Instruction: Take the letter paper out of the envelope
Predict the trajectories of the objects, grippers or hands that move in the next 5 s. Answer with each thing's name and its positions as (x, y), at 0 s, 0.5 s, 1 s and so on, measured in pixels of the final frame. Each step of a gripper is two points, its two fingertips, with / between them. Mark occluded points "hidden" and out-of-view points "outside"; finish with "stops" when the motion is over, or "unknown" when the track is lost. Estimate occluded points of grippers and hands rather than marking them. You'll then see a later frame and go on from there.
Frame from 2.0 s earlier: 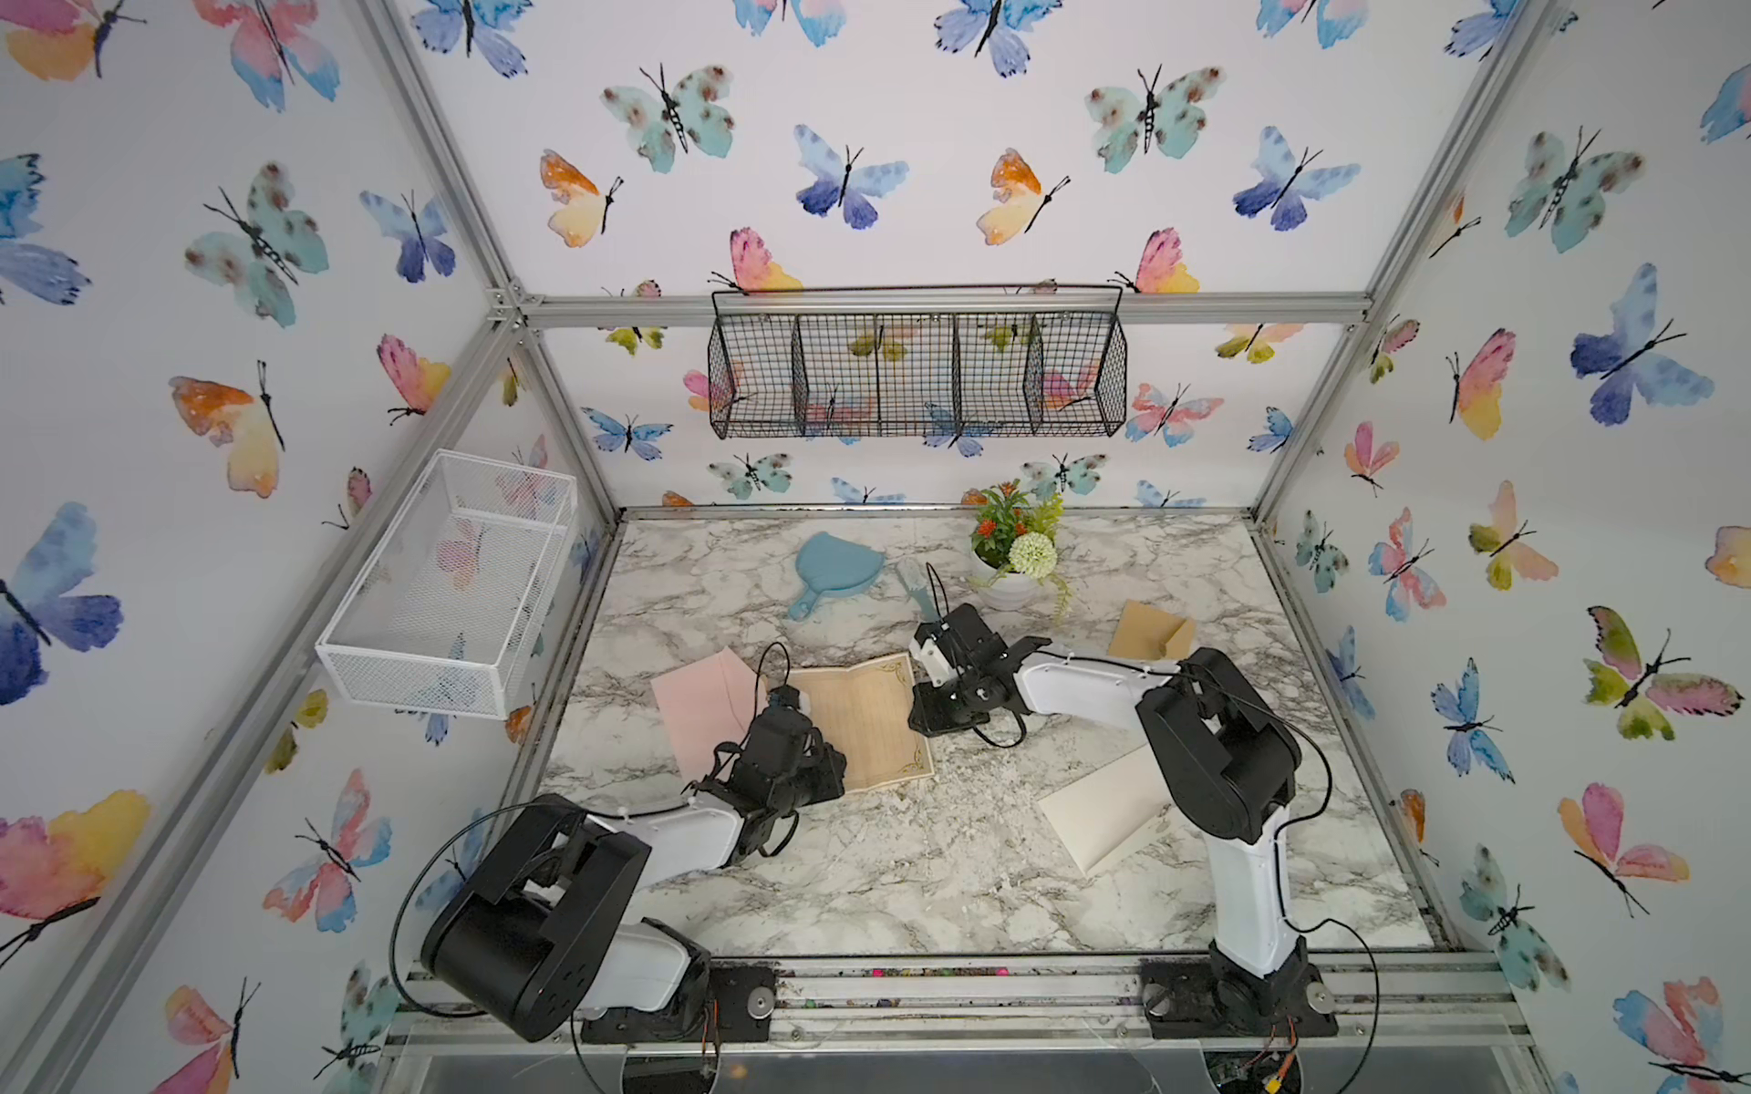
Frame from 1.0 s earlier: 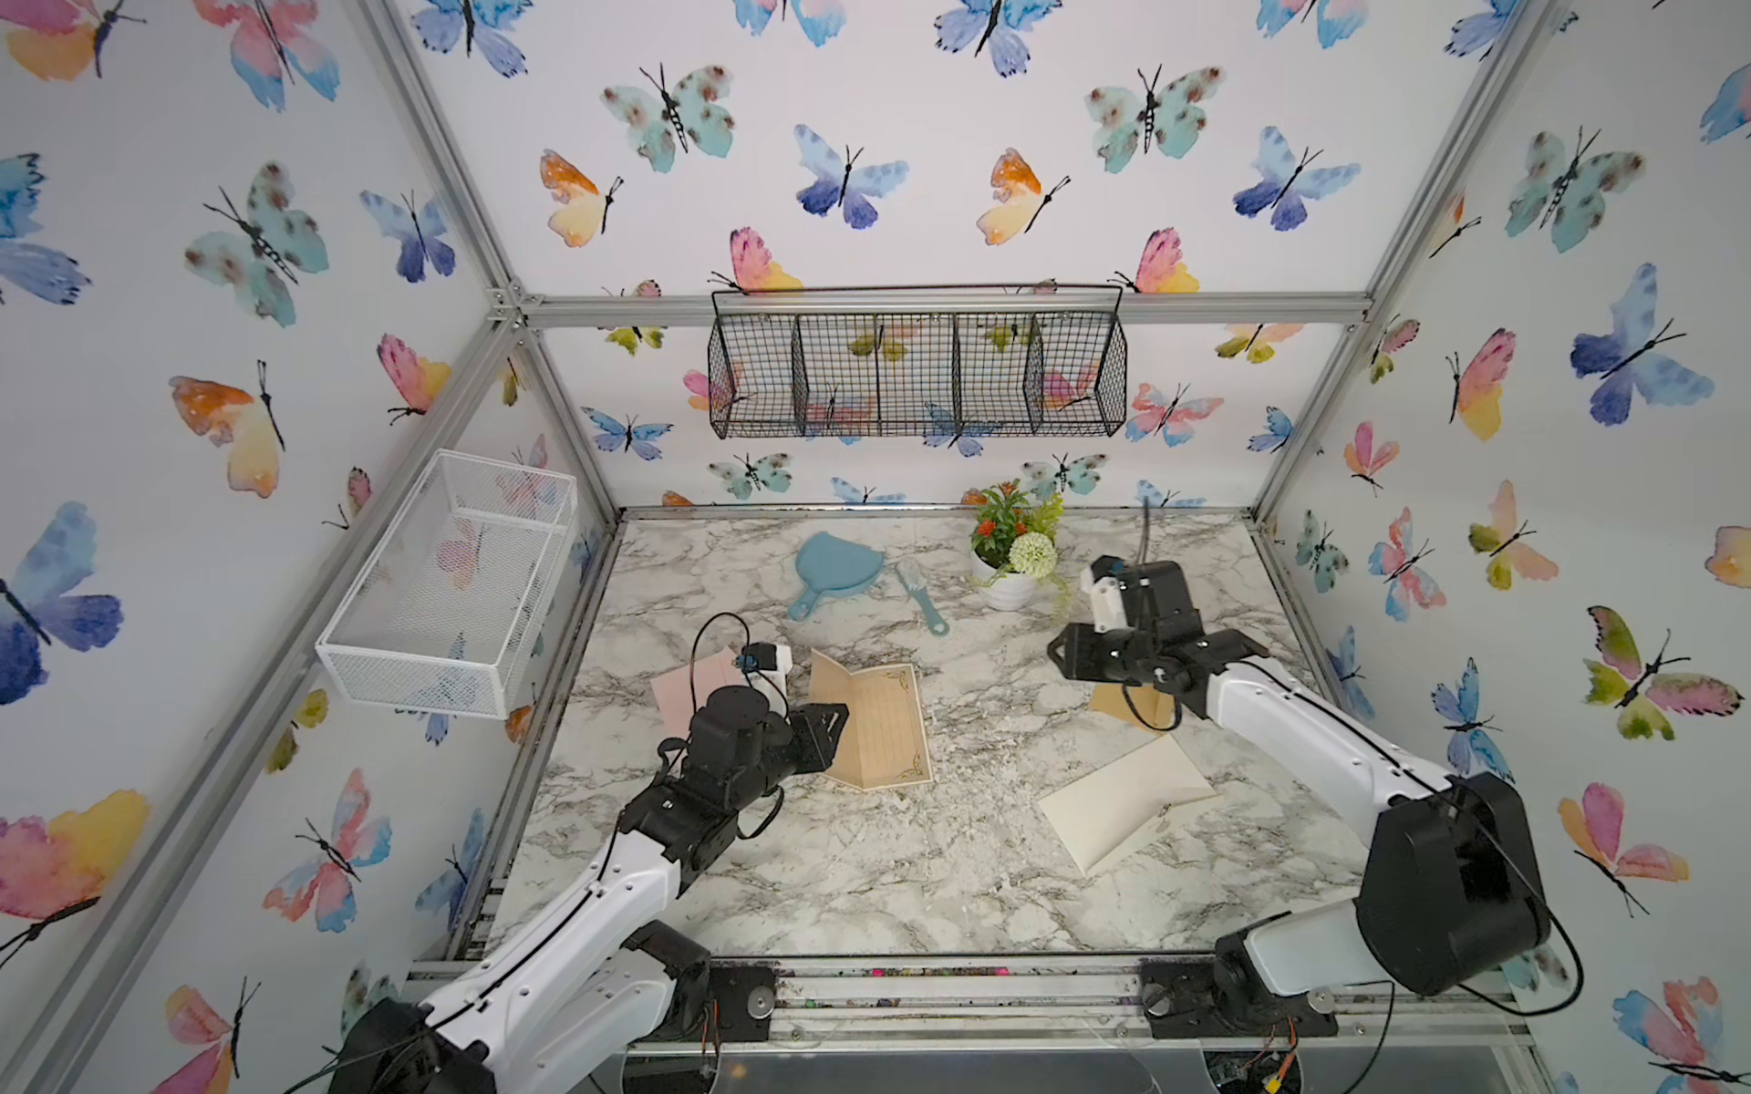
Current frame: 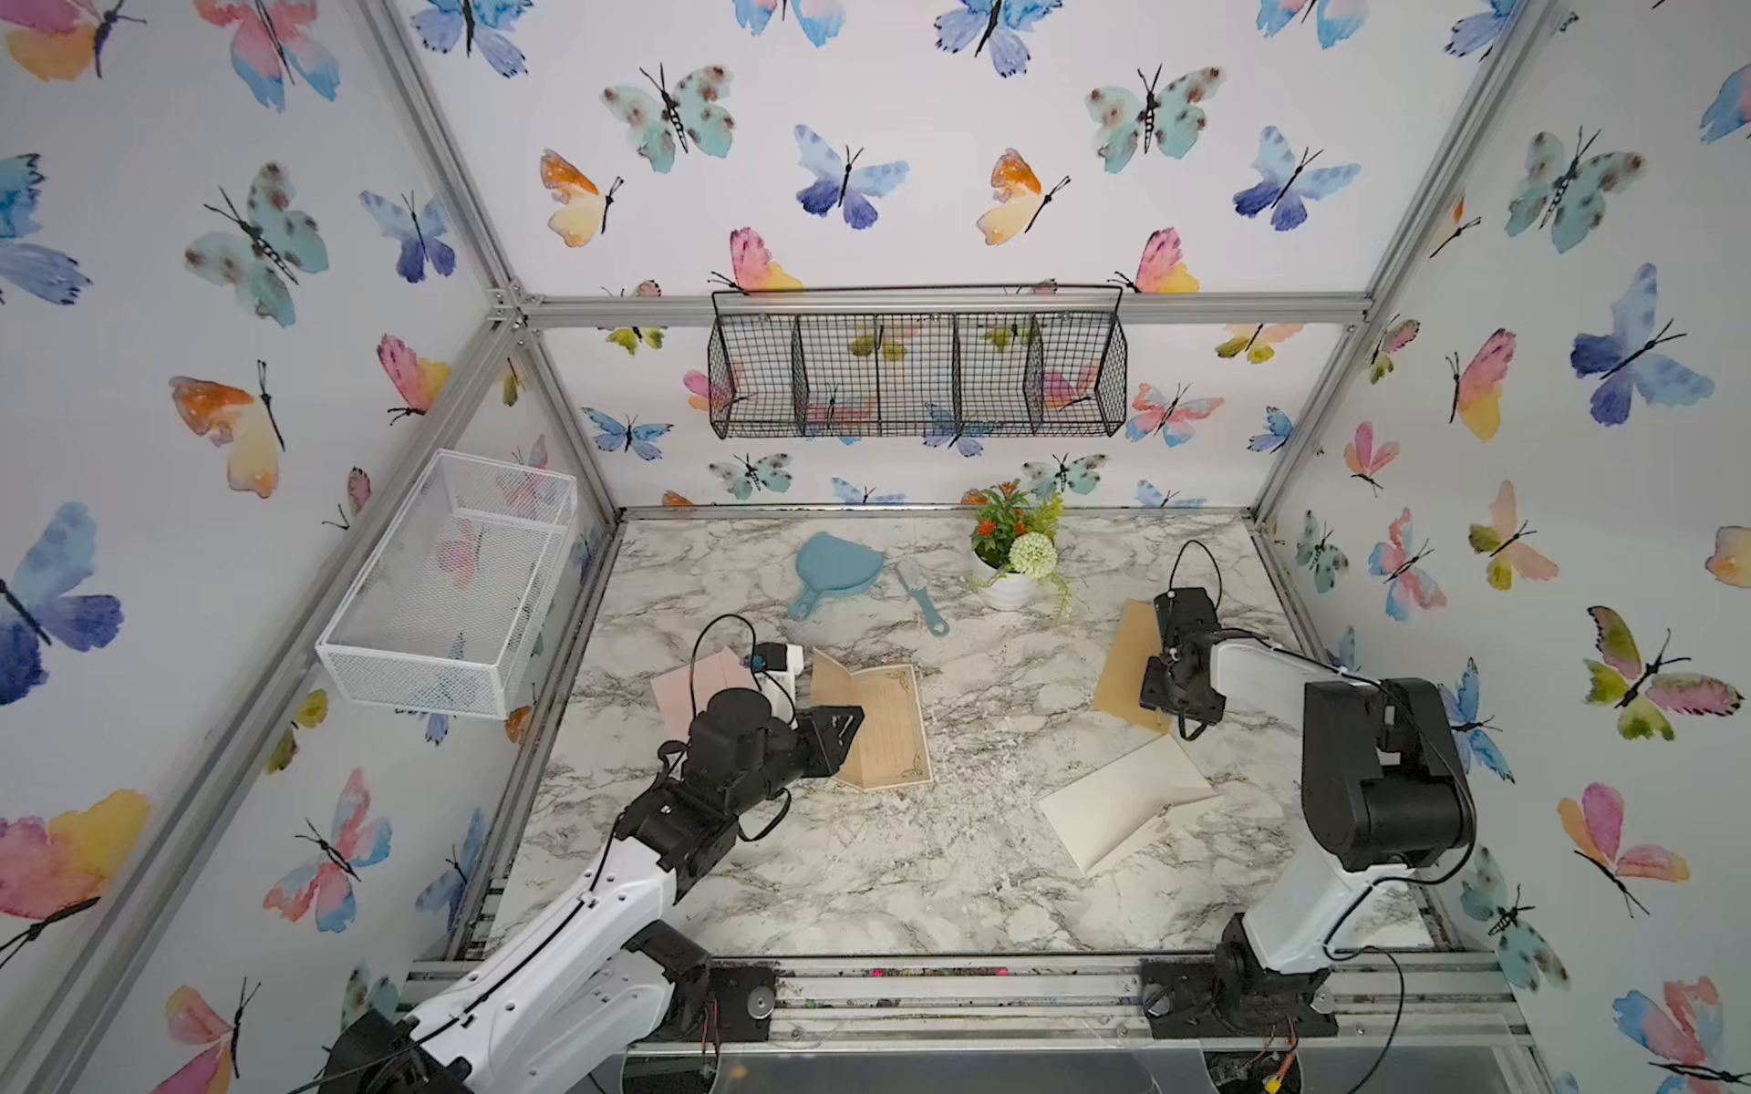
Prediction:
brown kraft envelope: (1144, 667) (1149, 667) (1149, 631) (1080, 615) (1014, 652) (921, 673) (905, 681) (889, 684) (881, 692) (895, 697) (906, 711)
cream folded letter paper: hidden hidden (1144, 631) (1070, 615) (1002, 649) (915, 673) (899, 681) (878, 684) (875, 689) (889, 697) (900, 708)
robot's left gripper: (850, 714)/(863, 713) (849, 717)/(862, 716) (849, 712)/(871, 710) (897, 702)/(918, 706) (898, 693)/(918, 704) (882, 695)/(902, 703) (883, 703)/(884, 703) (869, 711)/(869, 711) (867, 712)/(868, 712) (888, 720)/(889, 721) (891, 734)/(892, 734)
robot's right gripper: (1159, 697)/(1197, 706) (1182, 697)/(1184, 697) (1202, 643)/(1204, 644) (1130, 660)/(1132, 660) (1044, 710)/(1045, 709) (990, 697)/(992, 696) (974, 714)/(975, 713) (965, 726)/(983, 711) (907, 760)/(918, 743) (894, 720)/(908, 705) (947, 680)/(960, 671)

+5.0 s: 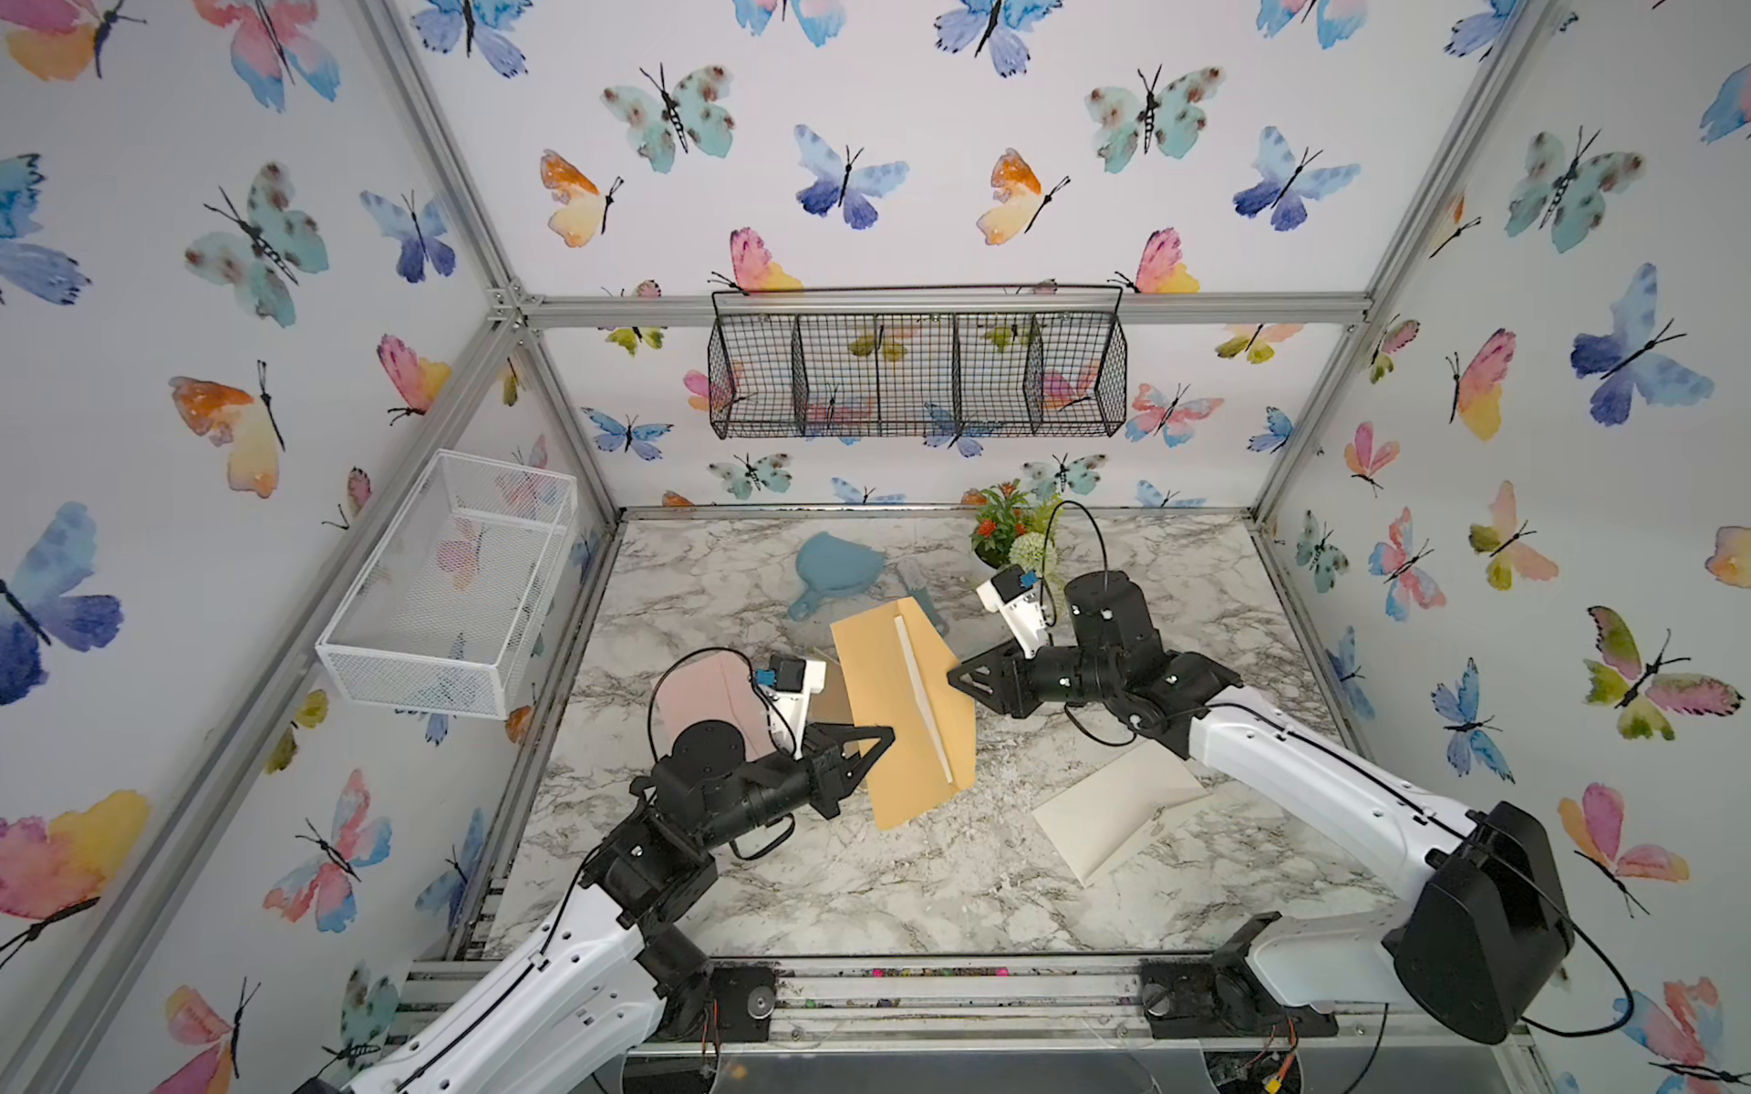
robot's right gripper: (947, 680)/(960, 671) (954, 687)/(962, 678) (1026, 639)/(1037, 633) (947, 727)/(955, 711) (926, 721)/(941, 705) (960, 681)/(976, 667) (945, 699)/(956, 684) (939, 708)/(948, 692) (949, 711)/(955, 696) (970, 718)/(974, 706) (968, 718)/(968, 709)

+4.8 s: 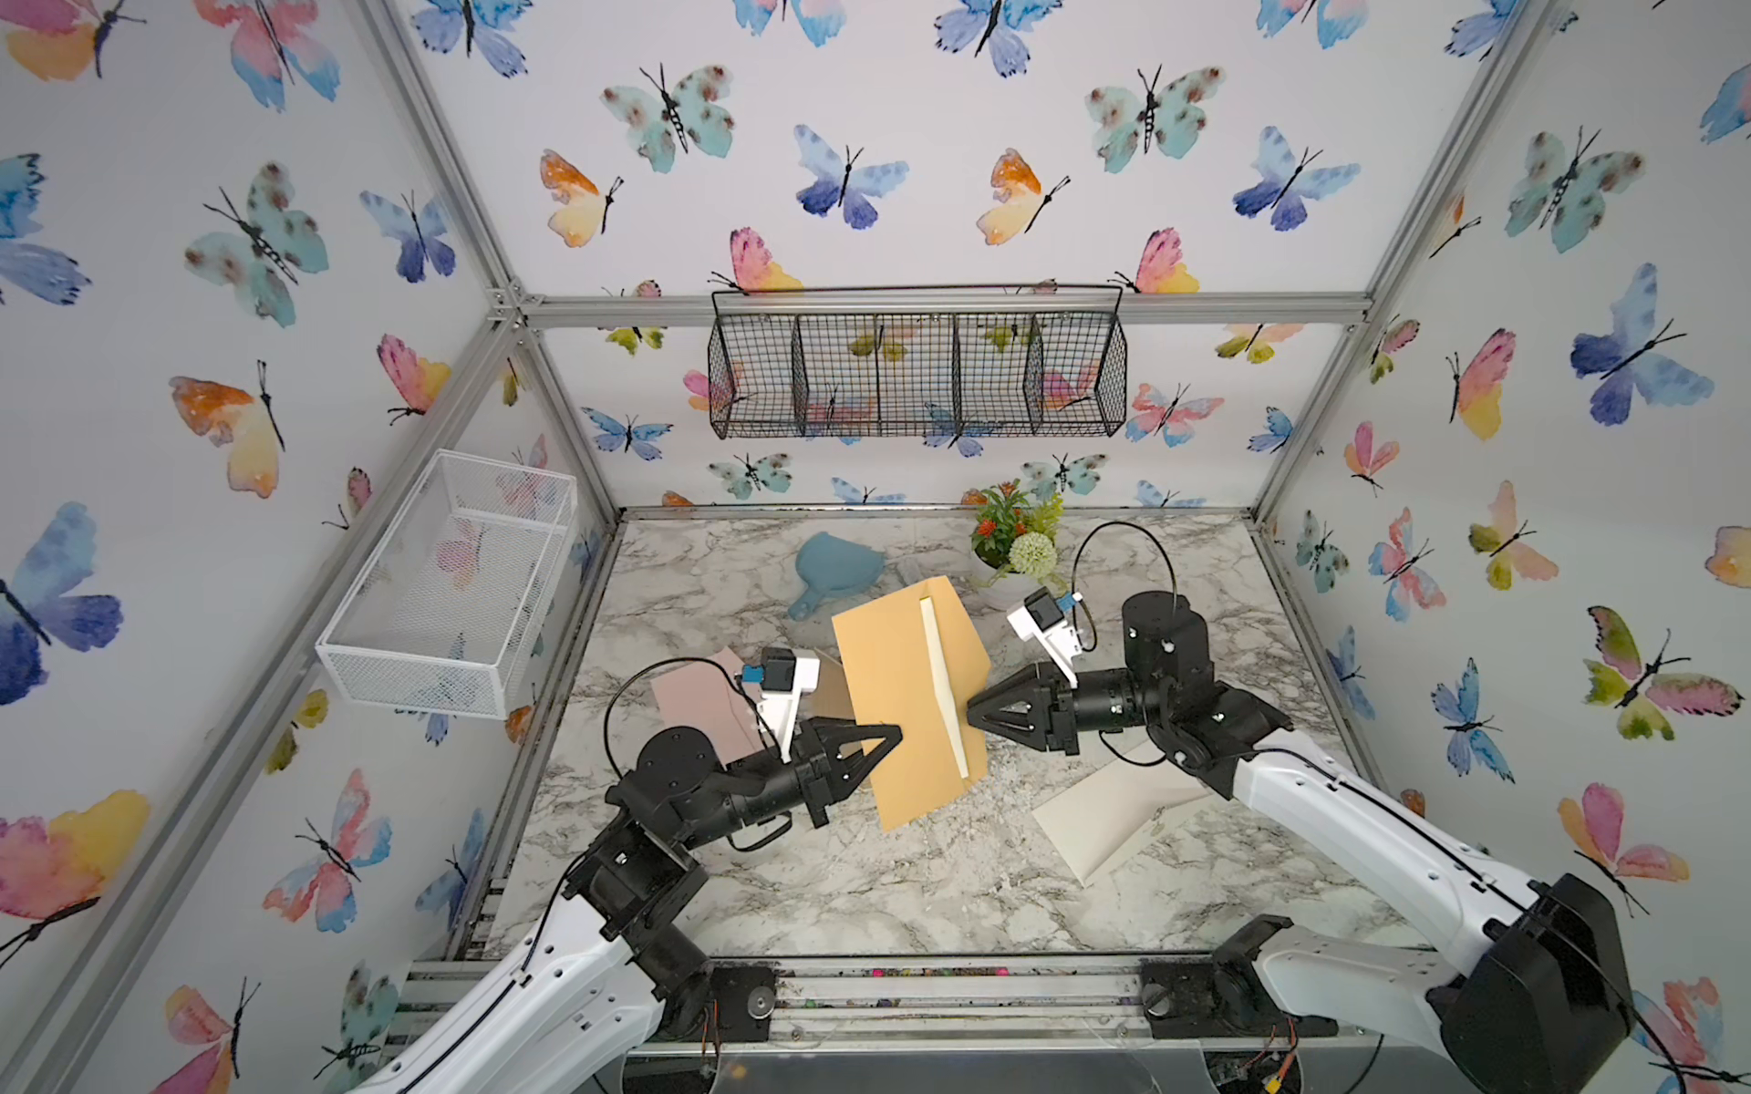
brown kraft envelope: (911, 700) (922, 695) (925, 695) (917, 700) (918, 696) (926, 695) (937, 700) (930, 701) (913, 695) (916, 690) (967, 686)
cream folded letter paper: (908, 700) (916, 695) (916, 695) (914, 697) (916, 694) (924, 692) (932, 700) (959, 685) (1002, 648) (1038, 624) (1054, 609)
robot's left gripper: (899, 732)/(900, 733) (903, 725)/(904, 726) (908, 726)/(909, 727) (906, 731)/(906, 732) (907, 727)/(908, 728) (910, 723)/(911, 724) (909, 724)/(910, 725) (912, 735)/(913, 736) (895, 723)/(896, 723) (867, 692)/(868, 692) (961, 699)/(962, 699)
robot's right gripper: (968, 718)/(970, 709) (966, 715)/(963, 705) (962, 718)/(961, 709) (959, 720)/(959, 707) (958, 721)/(955, 707) (960, 718)/(957, 711) (967, 721)/(967, 720) (977, 724)/(976, 723) (1010, 691)/(1010, 690) (1068, 646)/(1069, 645) (1087, 602)/(1088, 601)

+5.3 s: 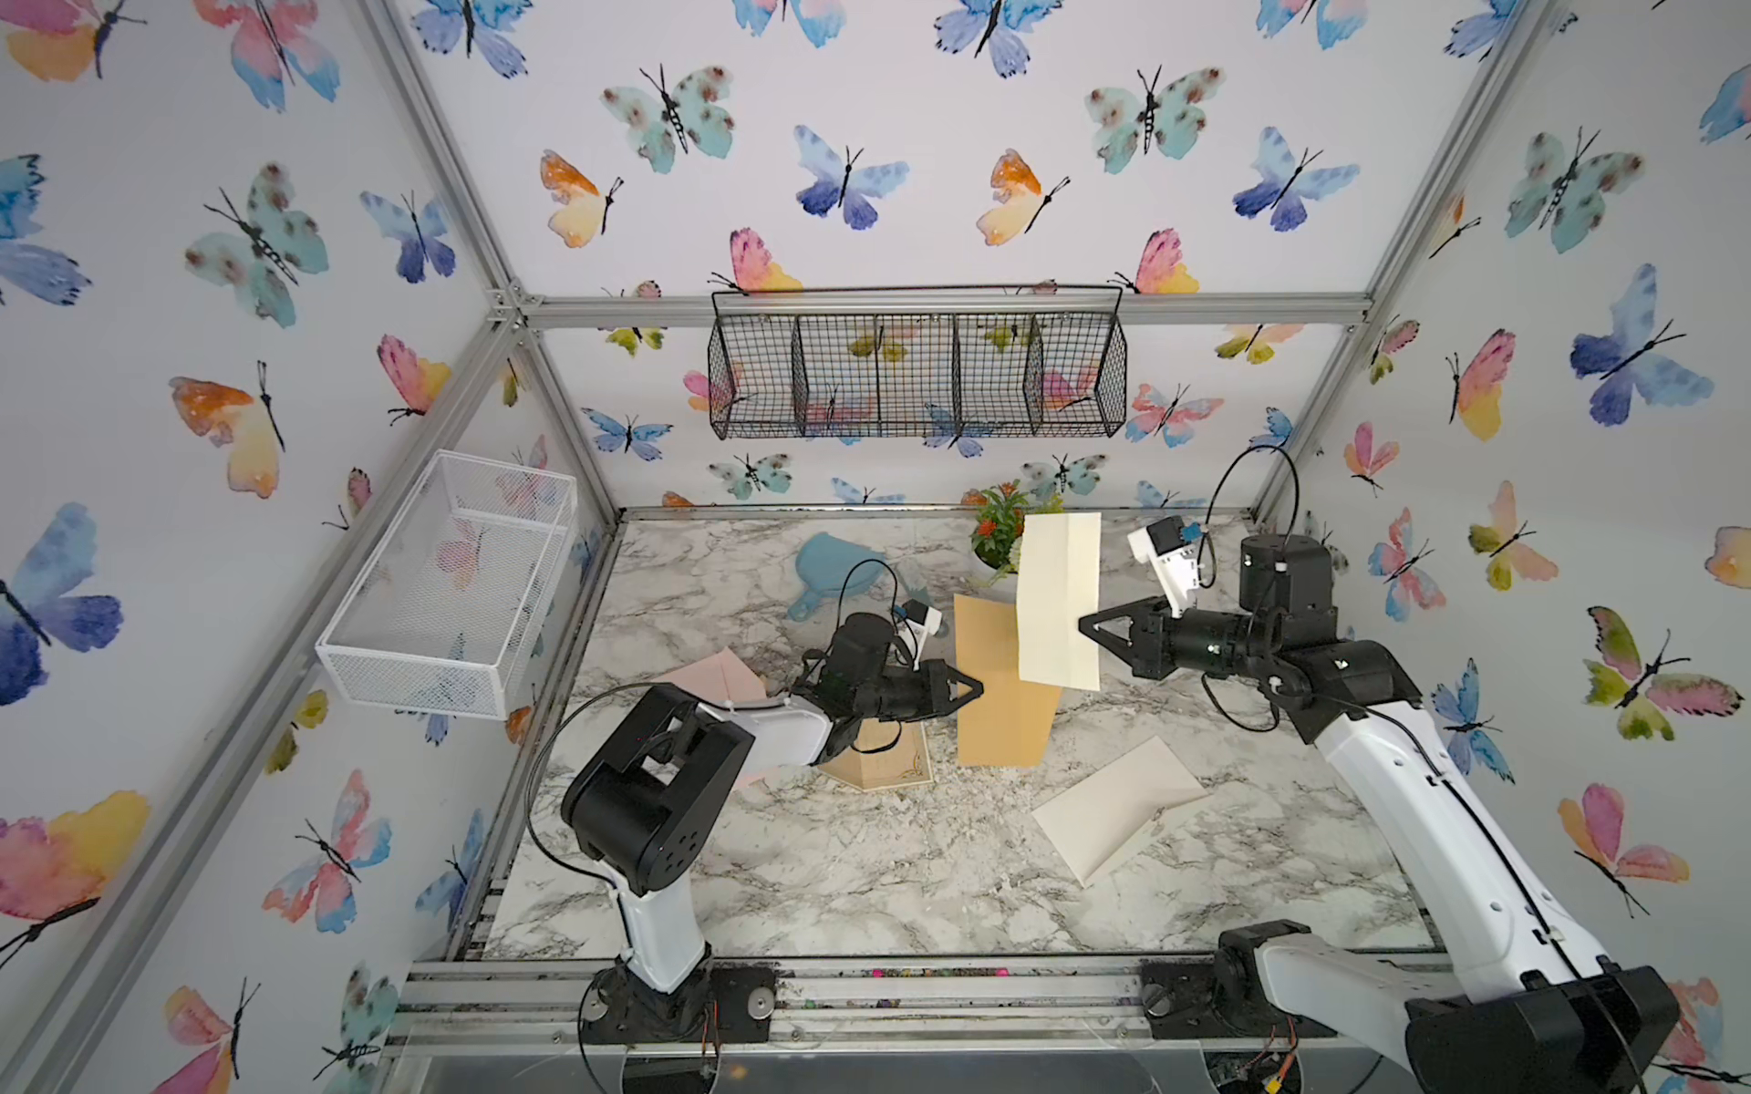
brown kraft envelope: (1010, 684) (1029, 714) (1020, 728) stops
cream folded letter paper: (1059, 602) (1056, 619) (1042, 648) (1027, 669) (1022, 679) (1013, 689) (994, 700) (989, 701) (993, 704) (990, 689) (988, 685)
robot's left gripper: (979, 688)/(983, 687) (977, 717)/(986, 715) (954, 685)/(977, 684) (951, 694)/(964, 704) (958, 688)/(966, 700) (972, 685)/(978, 693) (989, 688)/(990, 690) (984, 689)/(984, 689) (968, 684)/(977, 700) (913, 670)/(926, 682) (910, 684)/(917, 698)
robot's right gripper: (1083, 623)/(1084, 622) (1082, 642)/(1083, 641) (1063, 689)/(1063, 688) (1058, 698)/(1057, 697) (1060, 703)/(1060, 702) (1054, 711)/(1053, 710) (1027, 721)/(1026, 720) (1021, 709)/(1020, 708) (1014, 700)/(1013, 700) (1025, 698)/(1024, 697) (1031, 704)/(1030, 703)

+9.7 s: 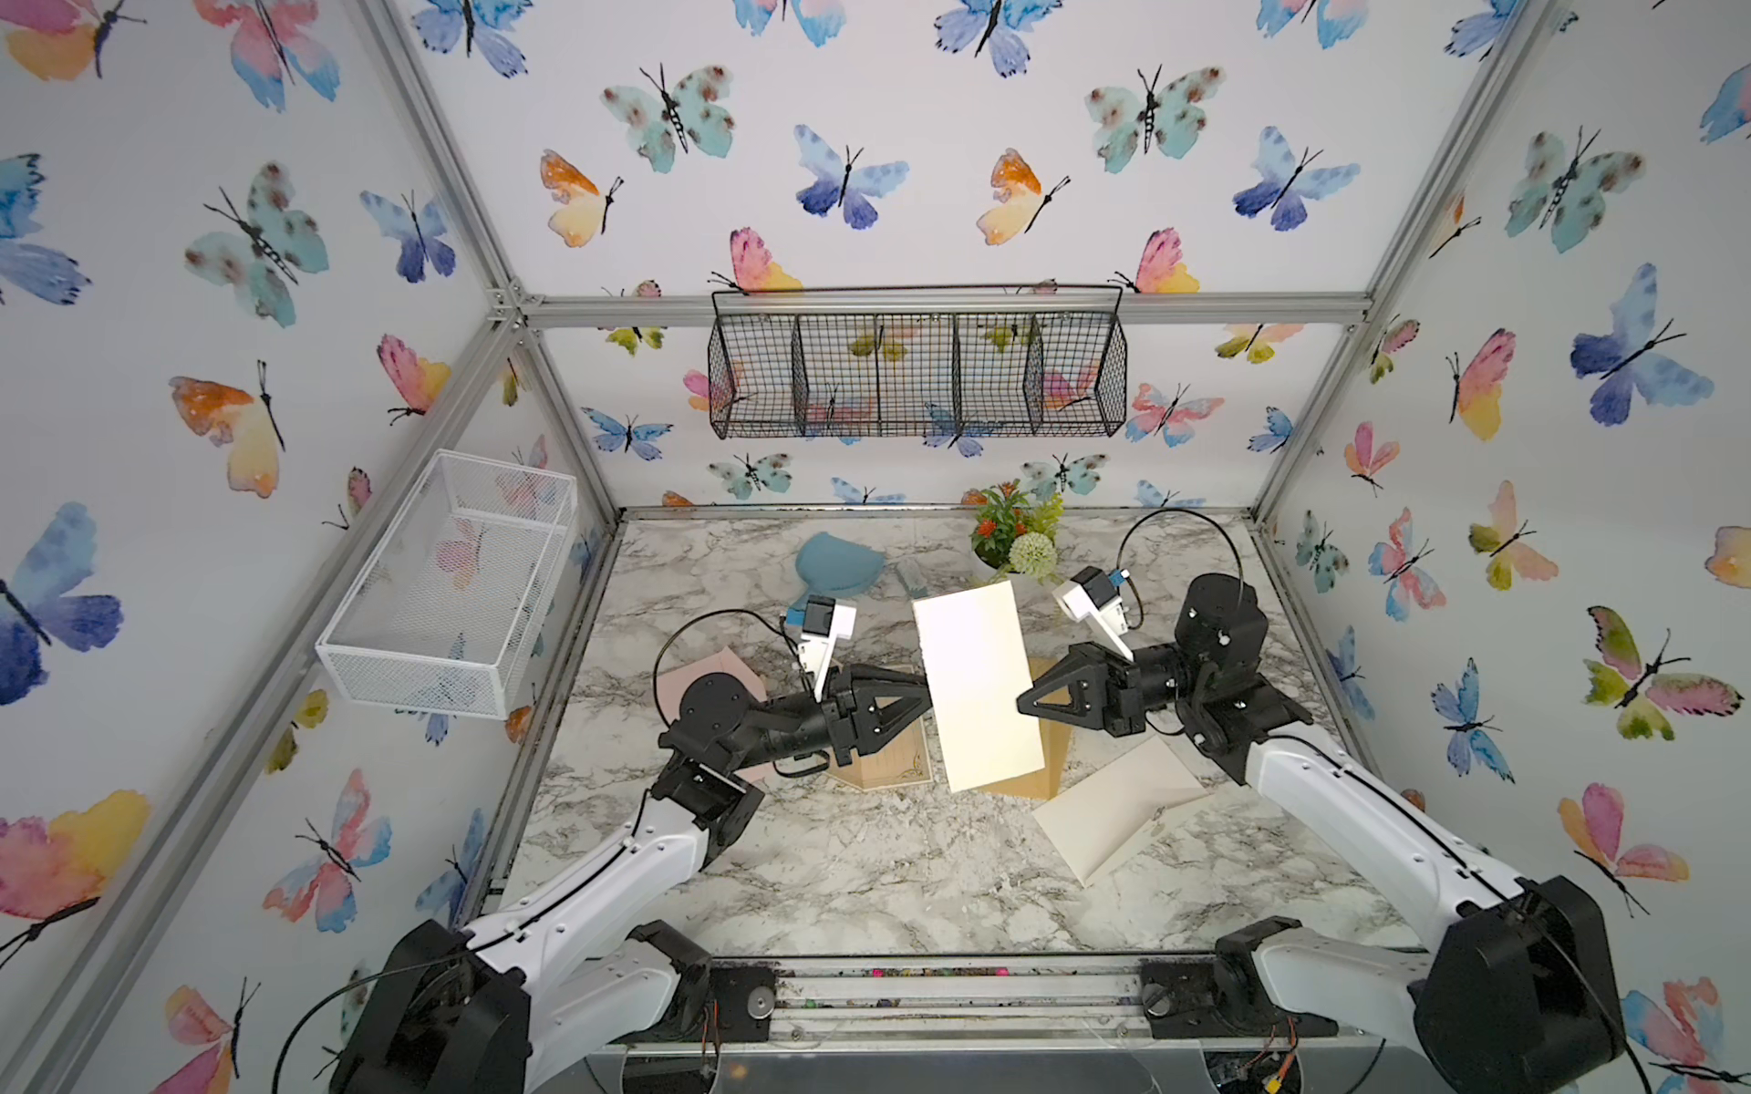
cream folded letter paper: (980, 686) (980, 689) (980, 689) (980, 689) (978, 689) (975, 691) (969, 690) (941, 643) (931, 649) stops
robot's left gripper: (932, 683)/(935, 693) (925, 686)/(928, 696) (919, 685)/(922, 696) (920, 684)/(924, 694) (924, 681)/(927, 690) (934, 686)/(937, 694) (946, 689)/(946, 690) (926, 644)/(926, 644) (936, 661)/(936, 661) (921, 660)/(922, 660) (921, 661)/(921, 661)
robot's right gripper: (1019, 706)/(1018, 705) (1019, 706)/(1018, 705) (1019, 707)/(1018, 706) (1019, 707)/(1018, 706) (1019, 707)/(1018, 706) (1014, 707)/(1014, 706) (1016, 716)/(1001, 705) (1006, 646)/(1024, 640) (937, 681)/(979, 667) (971, 675)/(1002, 667) (930, 680)/(975, 663)

